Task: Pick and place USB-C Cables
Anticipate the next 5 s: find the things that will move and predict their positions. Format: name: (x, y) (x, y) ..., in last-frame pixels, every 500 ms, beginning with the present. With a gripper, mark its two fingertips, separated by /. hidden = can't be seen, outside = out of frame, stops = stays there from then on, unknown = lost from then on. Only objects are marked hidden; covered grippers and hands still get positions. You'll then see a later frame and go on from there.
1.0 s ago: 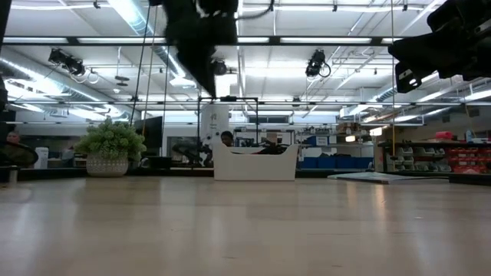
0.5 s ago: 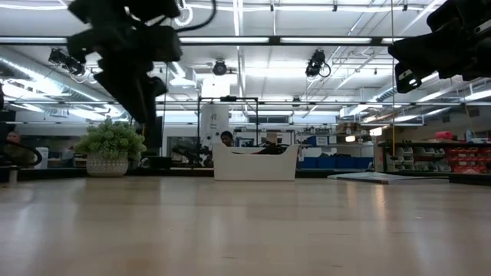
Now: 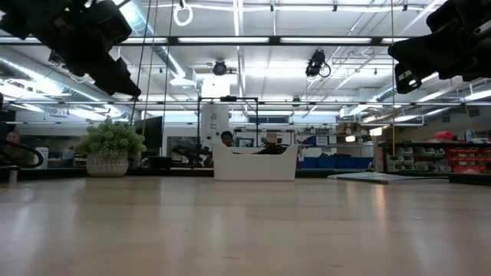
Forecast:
robot's left gripper: (137, 93)/(130, 84) (140, 80)/(134, 72) (134, 99)/(128, 92) (136, 78)/(128, 73) (133, 71)/(122, 67) (135, 56)/(125, 48) stops
robot's right gripper: (392, 49)/(388, 52) (392, 49)/(388, 52) (392, 49)/(388, 52) (401, 87)/(397, 89) (400, 80)/(396, 82) stops

